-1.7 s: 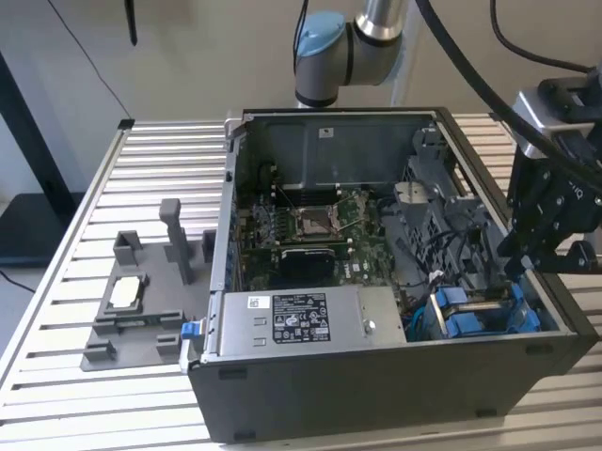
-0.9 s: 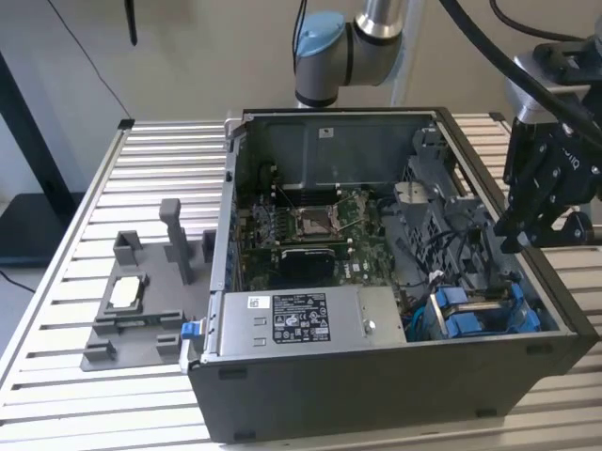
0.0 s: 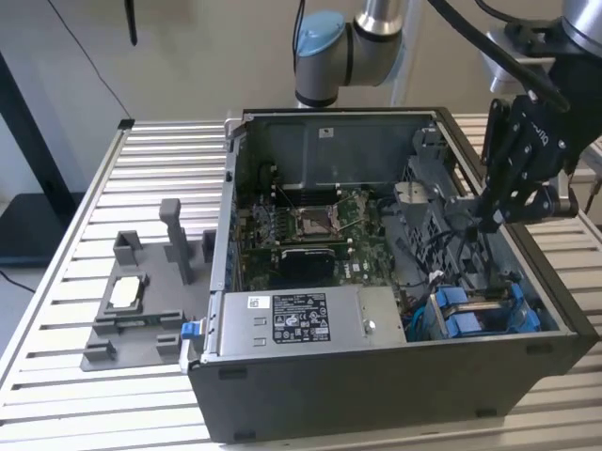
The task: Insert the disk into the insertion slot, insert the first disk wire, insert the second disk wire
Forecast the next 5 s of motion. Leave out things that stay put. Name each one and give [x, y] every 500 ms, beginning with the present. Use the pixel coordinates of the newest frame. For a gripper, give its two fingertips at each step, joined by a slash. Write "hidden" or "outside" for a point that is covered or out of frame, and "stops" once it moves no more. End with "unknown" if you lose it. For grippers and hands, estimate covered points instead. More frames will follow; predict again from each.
black robot gripper: [473, 210]/[483, 230] [471, 209]/[481, 228] [469, 208]/[478, 227] [467, 210]/[475, 227] [466, 216]/[473, 232] [466, 223]/[471, 236] [466, 229]/[470, 241] [466, 235]/[470, 245] stops

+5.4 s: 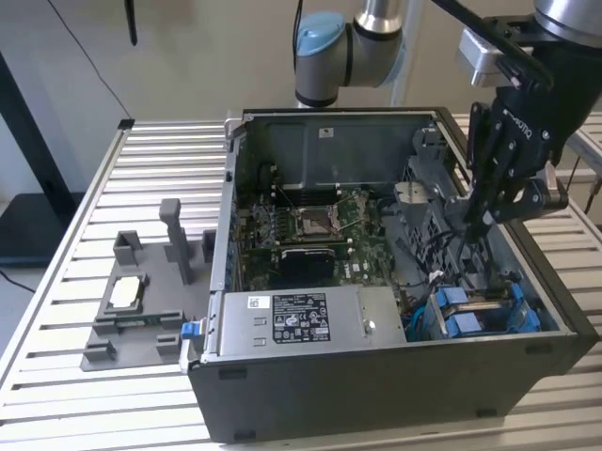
black disk cable: [450, 236] [450, 237] [451, 238] [452, 239] [455, 239] [458, 239] [464, 239] [466, 238] [468, 238] stops
black robot gripper: [466, 235]/[469, 243] [466, 238]/[470, 246] [467, 240]/[471, 249] [467, 241]/[471, 250] [469, 244]/[473, 253] [468, 251]/[472, 259] [466, 260]/[470, 269] [468, 264]/[472, 273] [470, 267]/[474, 276] [473, 270]/[477, 279] [475, 272]/[480, 282]

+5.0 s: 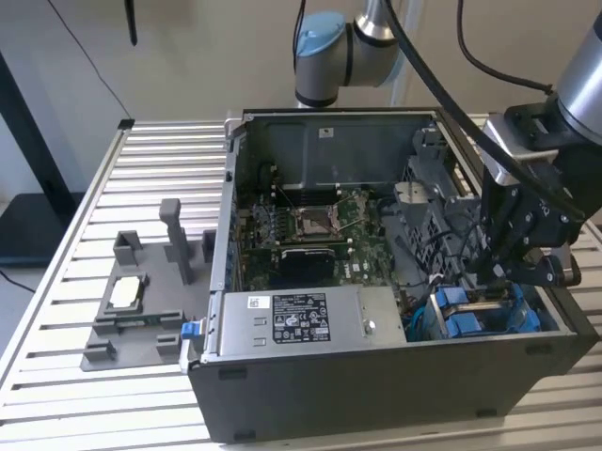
black robot gripper: [475, 272]/[480, 282] [475, 275]/[480, 284] [477, 278]/[481, 288] [477, 280]/[482, 289] [477, 281]/[482, 290] [477, 282]/[482, 291] [477, 283]/[482, 293] [477, 285]/[482, 294] [477, 286]/[482, 295] [477, 285]/[482, 295] [476, 279]/[484, 294]

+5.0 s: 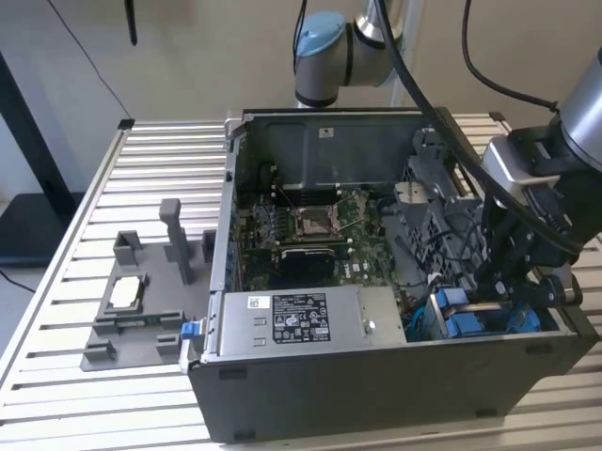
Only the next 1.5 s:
black robot gripper: [476, 279]/[484, 294] [481, 265]/[490, 282] [486, 255]/[496, 273] [490, 247]/[501, 267]

